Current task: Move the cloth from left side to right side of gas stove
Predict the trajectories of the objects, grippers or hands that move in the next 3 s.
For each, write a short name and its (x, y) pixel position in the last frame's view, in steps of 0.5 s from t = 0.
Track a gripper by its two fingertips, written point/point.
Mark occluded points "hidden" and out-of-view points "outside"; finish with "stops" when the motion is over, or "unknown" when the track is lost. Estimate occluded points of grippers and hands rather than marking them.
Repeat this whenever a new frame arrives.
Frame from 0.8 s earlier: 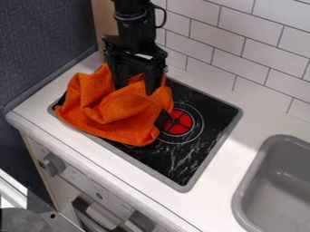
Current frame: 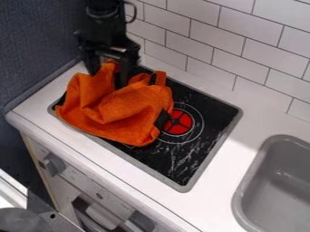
orange cloth: (117, 107) (116, 108) (135, 111) (171, 126) (187, 144) (195, 157) (195, 155)
black robot gripper: (93, 75)/(123, 85) (87, 100)/(119, 107) (105, 106)/(137, 114) (141, 118)/(174, 131) (159, 125)/(191, 140) (169, 122)/(202, 137) (175, 103)/(210, 115)

